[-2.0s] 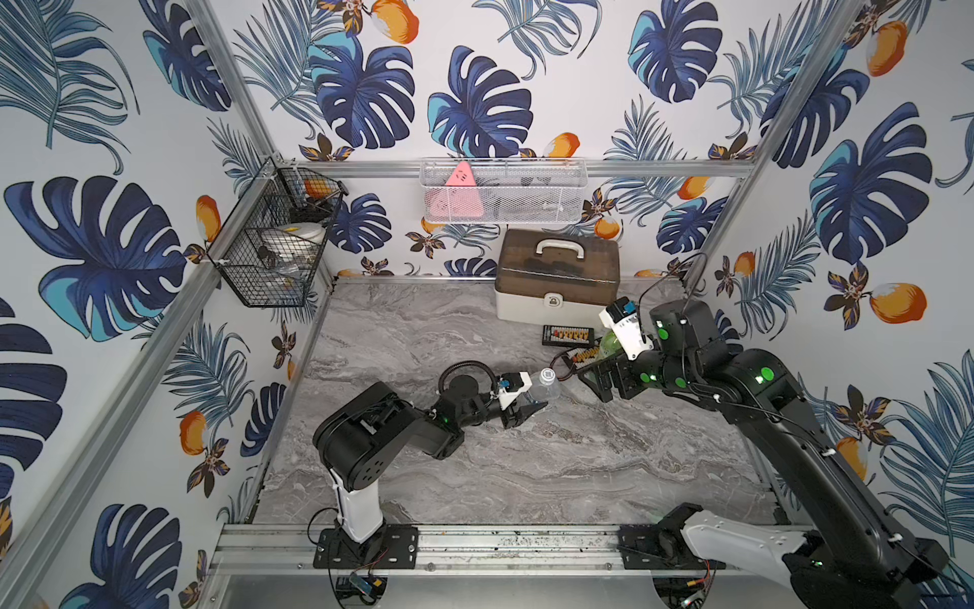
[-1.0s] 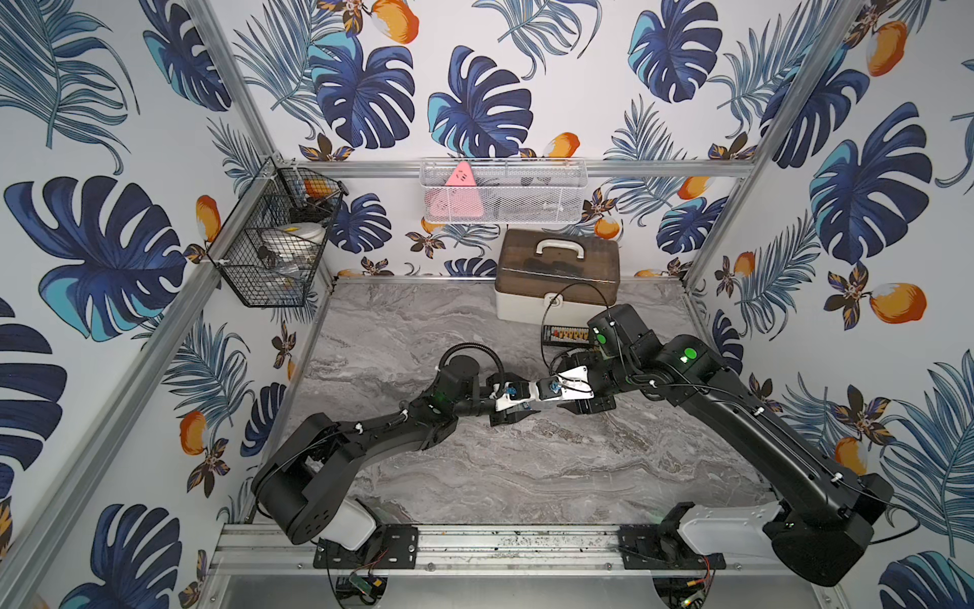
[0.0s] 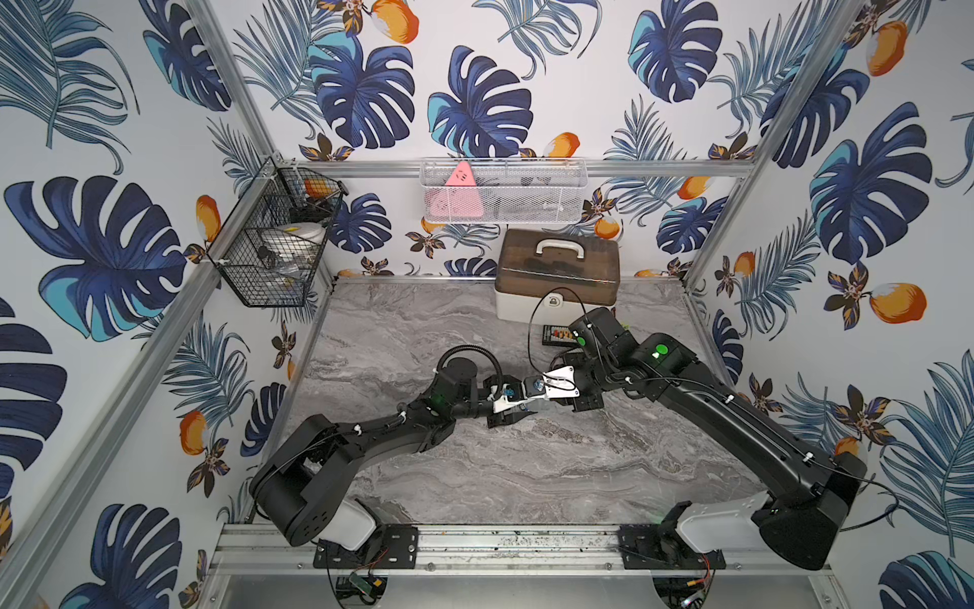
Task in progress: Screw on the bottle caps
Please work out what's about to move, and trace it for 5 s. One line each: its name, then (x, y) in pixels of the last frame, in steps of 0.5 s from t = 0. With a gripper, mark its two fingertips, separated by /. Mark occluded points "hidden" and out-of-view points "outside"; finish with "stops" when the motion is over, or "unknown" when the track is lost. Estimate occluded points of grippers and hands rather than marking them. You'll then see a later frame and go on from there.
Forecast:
robot's left gripper: (533, 387)/(537, 412) (522, 378)/(530, 399) (521, 368)/(528, 390) (529, 381)/(531, 403) (531, 386)/(533, 409) (531, 387)/(534, 410) (524, 371)/(531, 391) (522, 359)/(529, 378) (529, 375)/(532, 397) (532, 383)/(533, 405) (529, 386)/(532, 408)
robot's right gripper: (552, 398)/(549, 384) (541, 383)/(551, 384) (550, 372)/(569, 362) (565, 389)/(562, 358) (556, 401)/(547, 381) (554, 399)/(549, 388) (542, 379)/(551, 373) (544, 350)/(559, 355) (563, 393)/(561, 365) (558, 399)/(551, 382) (550, 396)/(547, 382)

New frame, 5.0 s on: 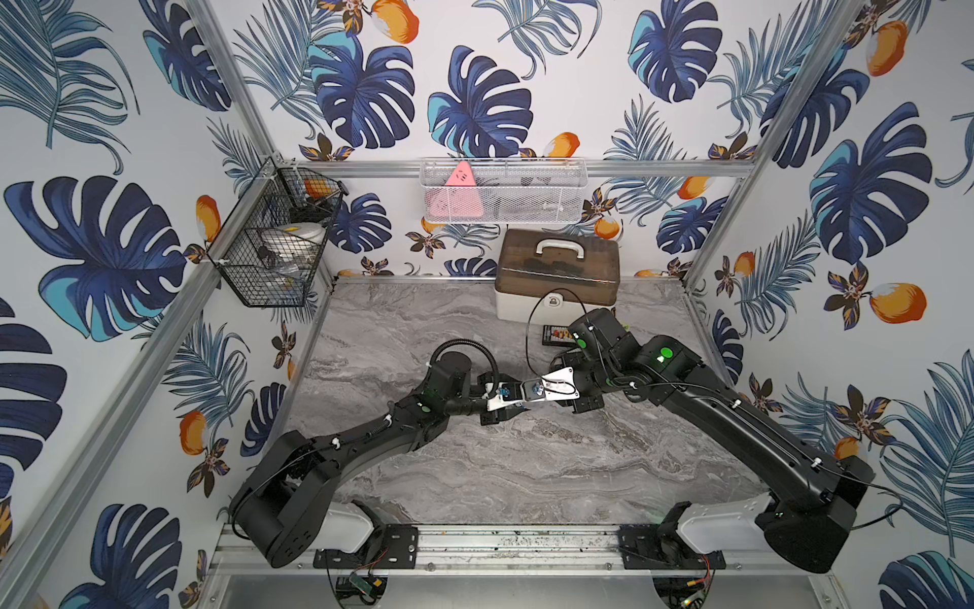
green soda bottle: hidden hidden (610, 355) (610, 355) (610, 355) (610, 355) (608, 350) (601, 342) (590, 355) (585, 359) (582, 359)
robot's left gripper: (529, 386)/(532, 408) (533, 373)/(541, 393) (542, 388)/(551, 405) (536, 381)/(555, 416) (503, 362)/(527, 399) (410, 357)/(448, 365) (386, 372)/(422, 374) (396, 362)/(431, 367) (391, 363)/(427, 366) (400, 353)/(436, 359) (451, 332)/(483, 340)
robot's right gripper: (550, 396)/(547, 382) (545, 381)/(554, 369) (572, 361)/(598, 342) (577, 369)/(604, 349) (608, 375)/(642, 367) (627, 382)/(660, 386) (614, 374)/(645, 376) (603, 370)/(639, 370) (603, 368)/(639, 368) (599, 343)/(635, 336) (587, 373)/(603, 345)

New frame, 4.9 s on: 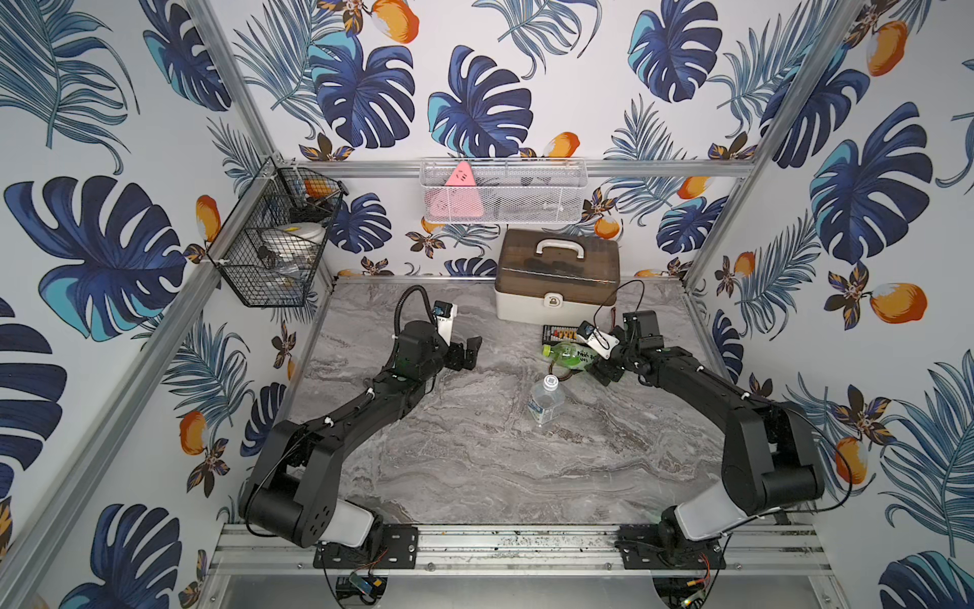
green soda bottle: (583, 359) (578, 356) (573, 348) (569, 340) (551, 332) (524, 343) (511, 371) stops
robot's left gripper: (447, 330)/(480, 339) (476, 345)/(504, 346) (508, 333)/(529, 326) (541, 315)/(555, 313) (542, 302)/(551, 303) (509, 321)/(519, 327) (512, 340)/(522, 347) (499, 332)/(530, 351) (405, 320)/(444, 320) (382, 359)/(420, 358) (392, 368)/(428, 372)
robot's right gripper: (587, 368)/(605, 340) (587, 377)/(595, 355) (584, 364)/(590, 352) (570, 352)/(577, 340) (562, 356)/(575, 335) (591, 350)/(626, 341) (608, 357)/(646, 355) (608, 357)/(646, 355) (604, 370)/(641, 369) stops

